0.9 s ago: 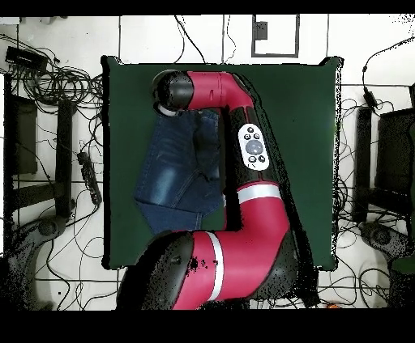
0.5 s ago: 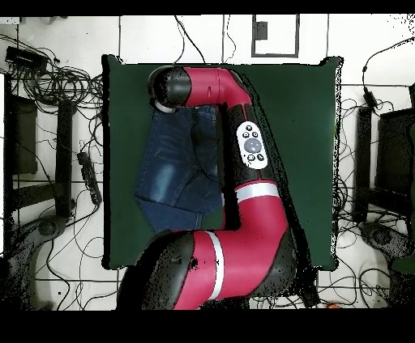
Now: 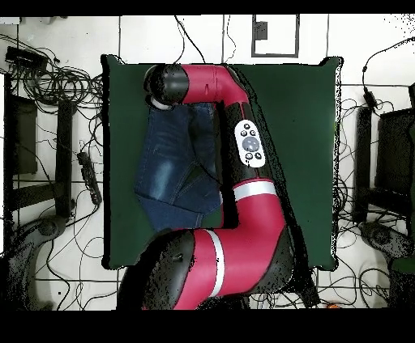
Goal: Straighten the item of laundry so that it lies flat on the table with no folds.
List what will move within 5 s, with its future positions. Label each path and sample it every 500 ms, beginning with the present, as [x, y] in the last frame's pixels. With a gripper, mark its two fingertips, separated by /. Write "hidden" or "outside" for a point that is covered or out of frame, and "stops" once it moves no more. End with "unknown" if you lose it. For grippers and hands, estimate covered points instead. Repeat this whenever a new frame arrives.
gripper: [165, 88]/[165, 88] [162, 84]/[162, 84] [160, 82]/[160, 82] [157, 78]/[157, 78] [150, 73]/[162, 79] [147, 68]/[160, 74] [149, 78]/[163, 83] [162, 91]/[176, 96] [170, 108]/[185, 112] [167, 126]/[182, 129] [164, 140]/[179, 142]

